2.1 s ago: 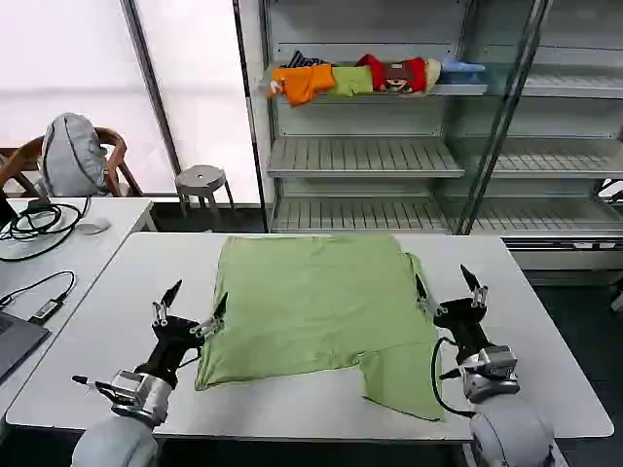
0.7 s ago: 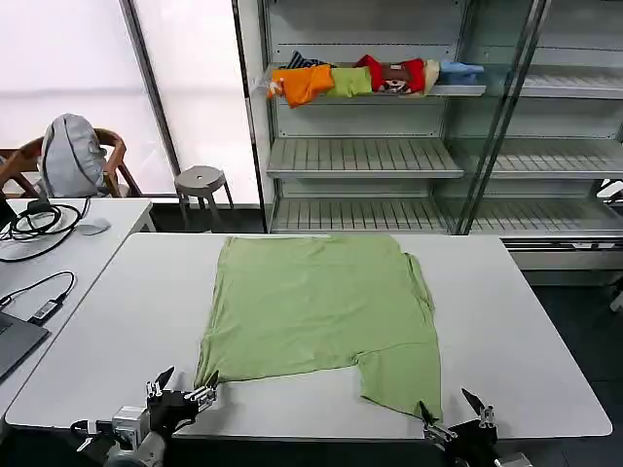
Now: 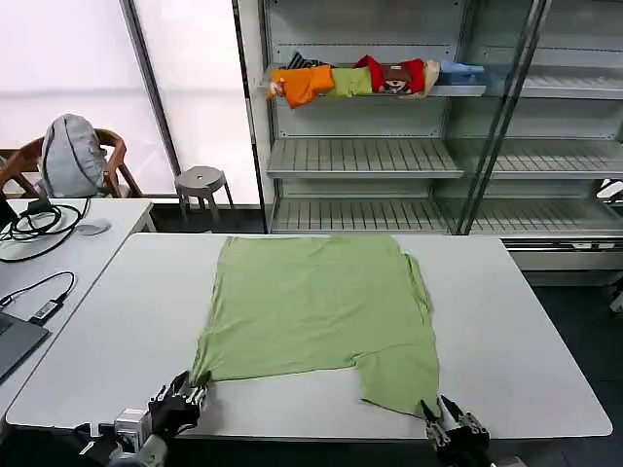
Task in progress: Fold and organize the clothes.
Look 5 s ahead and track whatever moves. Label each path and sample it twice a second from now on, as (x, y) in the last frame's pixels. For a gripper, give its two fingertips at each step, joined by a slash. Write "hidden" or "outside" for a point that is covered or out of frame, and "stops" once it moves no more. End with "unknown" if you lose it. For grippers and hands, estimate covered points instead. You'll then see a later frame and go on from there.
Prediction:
green T-shirt: (323, 311) (323, 310) (322, 303) (320, 293) (318, 288) (316, 285) (315, 282) stops
robot's left gripper: (197, 373)/(198, 373) (201, 368)/(202, 368) (207, 331)/(207, 331) (210, 307)/(211, 307) (212, 297)/(212, 297) (209, 293)/(209, 293) (210, 288)/(210, 288) (211, 288)/(212, 288) (211, 286)/(212, 286) (194, 280)/(222, 281) (192, 289)/(222, 292)
robot's right gripper: (432, 405)/(432, 405) (429, 387)/(429, 387) (426, 338)/(426, 338) (419, 302)/(419, 302) (412, 284)/(412, 284) (410, 276)/(410, 276) (413, 273)/(413, 273) (411, 271)/(411, 271) (409, 269)/(409, 269) (400, 269)/(430, 266) (412, 283)/(444, 279)

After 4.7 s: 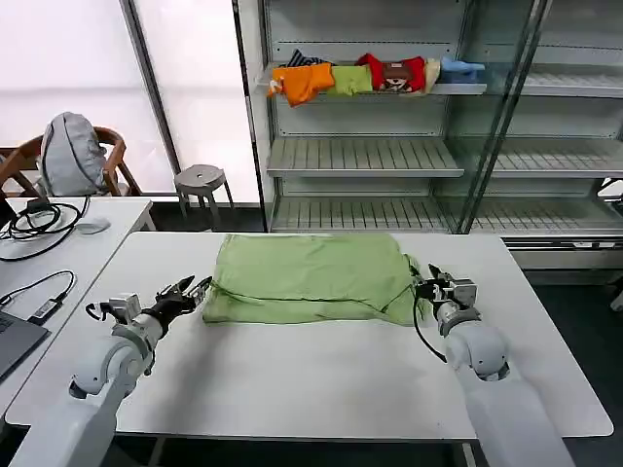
green T-shirt: (314, 279) (314, 279) (314, 279) (314, 279) (318, 287) (321, 299) (319, 323) (315, 339) stops
robot's left gripper: (187, 275)/(216, 276) (194, 299)/(225, 303) (205, 311)/(205, 311) (207, 316)/(207, 316) (204, 317)/(205, 317) (203, 338)/(203, 338) (184, 371)/(185, 372) (158, 390)/(187, 396) (148, 366)/(185, 374) (156, 317)/(191, 324) (167, 286)/(199, 291)
robot's right gripper: (409, 267)/(440, 263) (408, 297)/(440, 292) (413, 313)/(413, 313) (414, 318)/(414, 318) (420, 321)/(420, 321) (429, 339)/(429, 339) (435, 370)/(435, 370) (437, 396)/(437, 396) (416, 388)/(456, 378) (401, 332)/(437, 325) (367, 274)/(399, 269)

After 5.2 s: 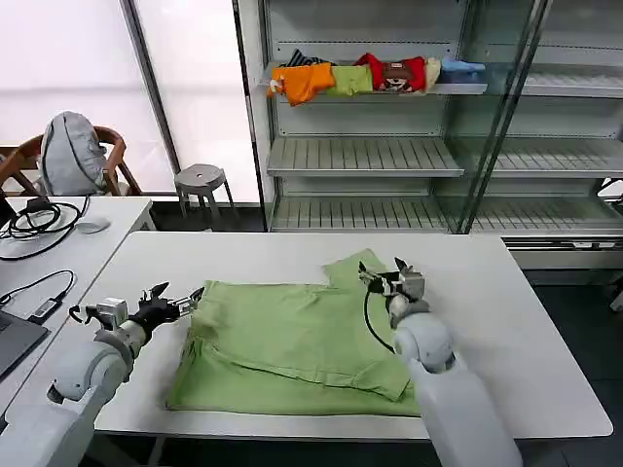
green T-shirt: (314, 343) (314, 343) (314, 343) (314, 343) (314, 343) (314, 344) (314, 345) (314, 349) (314, 354) (314, 358) (313, 361)
robot's left gripper: (171, 282)/(201, 285) (180, 276)/(208, 279) (189, 278)/(216, 281) (204, 280)/(204, 280) (210, 280)/(211, 280) (207, 277)/(208, 277) (207, 283)/(208, 283) (202, 293)/(203, 293) (197, 298)/(198, 298) (195, 312)/(196, 312) (189, 313)/(190, 313)
robot's right gripper: (362, 258)/(392, 254) (355, 247)/(383, 244) (353, 250)/(379, 247) (367, 252)/(367, 252) (367, 254)/(367, 254) (371, 250)/(371, 250) (380, 255)/(380, 255) (389, 273)/(389, 273) (395, 284)/(395, 284) (397, 295)/(397, 295) (405, 302)/(405, 302)

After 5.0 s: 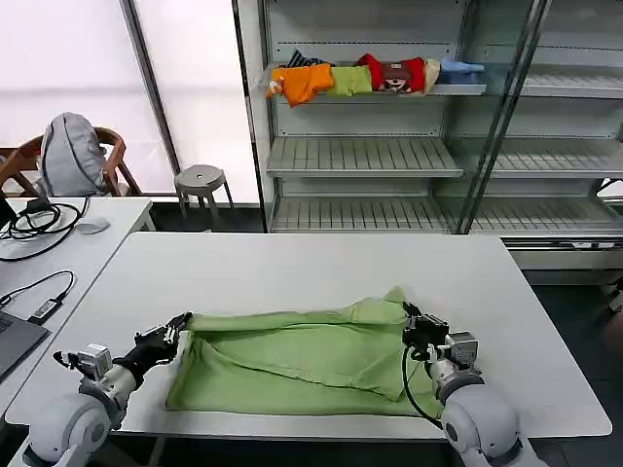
robot's left gripper: (189, 313)/(190, 313) (188, 316)/(189, 316) (189, 319)/(189, 319) (187, 323)/(187, 323) (188, 329)/(189, 329) (188, 335)/(189, 335) (167, 331)/(199, 340) (160, 337)/(196, 338) (162, 343)/(198, 340) (174, 350)/(209, 346) (197, 355)/(198, 355)
robot's right gripper: (405, 302)/(405, 302) (410, 309)/(410, 309) (421, 316)/(421, 316) (427, 323)/(427, 323) (431, 326)/(431, 326) (432, 326)/(432, 326) (419, 334)/(454, 330) (436, 342)/(474, 339) (444, 348)/(483, 344) stops

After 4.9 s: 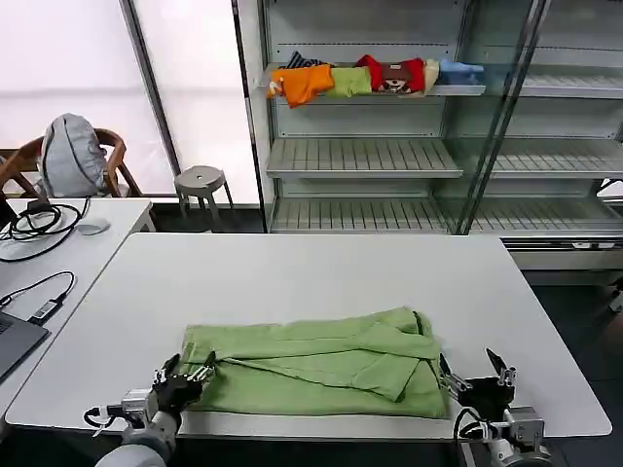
green T-shirt: (312, 367) (309, 367) (239, 363) (183, 357) (211, 358) (232, 359) stops
robot's left gripper: (195, 354)/(195, 354) (202, 356)/(203, 356) (172, 349)/(172, 349) (73, 317)/(73, 317) (142, 310)/(143, 311) (219, 322)/(220, 322) (248, 325)/(248, 325) (235, 304)/(236, 304) (240, 309)/(251, 311) (258, 311)/(294, 318) (207, 292)/(244, 296)

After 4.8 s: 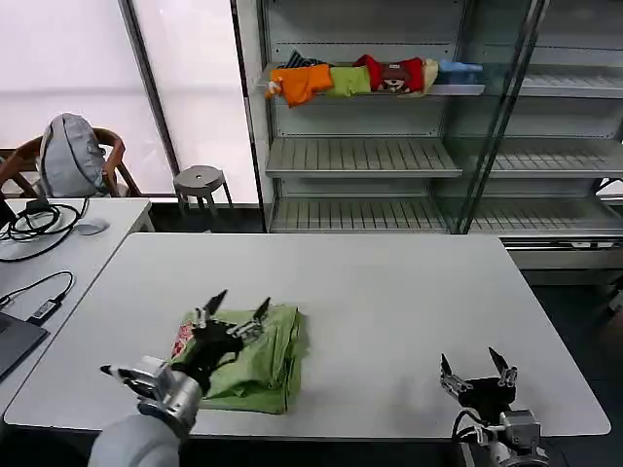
green T-shirt: (236, 360) (236, 360) (236, 360) (236, 360) (236, 360) (226, 359) (210, 358) (181, 350) (143, 338) (187, 342) (254, 348)
robot's left gripper: (248, 295)/(284, 303) (168, 318)/(205, 317) (156, 337)/(192, 333) (160, 340)/(196, 337) (167, 347)/(195, 344) (188, 352)/(188, 352) (187, 350)/(187, 350) (120, 318)/(121, 318) (63, 285)/(63, 285) (226, 325)/(227, 325) (299, 310)/(300, 310)
robot's right gripper: (446, 353)/(486, 347) (441, 351)/(480, 344) (441, 350)/(480, 344) (441, 352)/(481, 345) (439, 352)/(479, 346) (438, 353)/(477, 346) (437, 351)/(476, 344) (426, 344)/(465, 336) (421, 339)/(459, 331) (439, 342)/(478, 334) (448, 334)/(488, 326)

